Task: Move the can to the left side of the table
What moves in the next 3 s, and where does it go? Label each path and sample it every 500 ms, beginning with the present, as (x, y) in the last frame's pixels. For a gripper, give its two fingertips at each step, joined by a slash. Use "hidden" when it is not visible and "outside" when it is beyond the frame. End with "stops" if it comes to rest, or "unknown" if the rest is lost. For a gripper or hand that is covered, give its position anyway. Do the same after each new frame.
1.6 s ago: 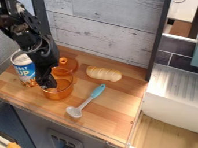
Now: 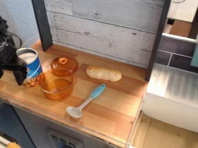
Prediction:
blue alphabet soup can: (28, 68) (30, 66) (30, 60) (27, 53) (24, 49) stops
robot gripper: (0, 78)/(20, 85) (9, 75)/(30, 79) (12, 70)/(33, 73) (8, 64)/(29, 66) (5, 61)/(26, 63) (3, 62)/(24, 64) (0, 58)/(20, 61)

